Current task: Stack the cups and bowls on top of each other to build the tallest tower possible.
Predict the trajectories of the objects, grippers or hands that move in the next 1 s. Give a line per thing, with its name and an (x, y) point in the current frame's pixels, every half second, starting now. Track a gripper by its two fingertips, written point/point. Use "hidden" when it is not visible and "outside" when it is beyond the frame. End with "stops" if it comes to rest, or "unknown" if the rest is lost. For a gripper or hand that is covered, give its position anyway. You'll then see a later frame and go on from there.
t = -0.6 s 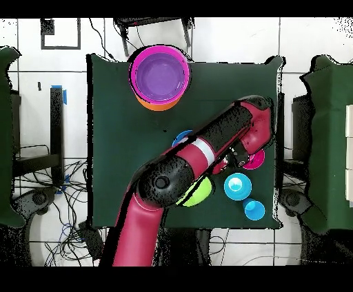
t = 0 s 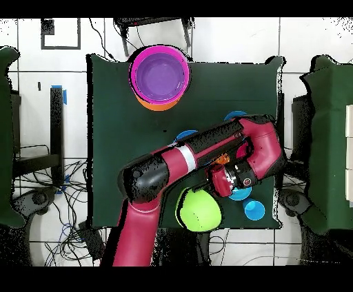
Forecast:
green bowl: (199, 210) (198, 219) (197, 222)
gripper: (194, 192)/(194, 192) (194, 199)/(194, 199) (194, 206)/(194, 206)

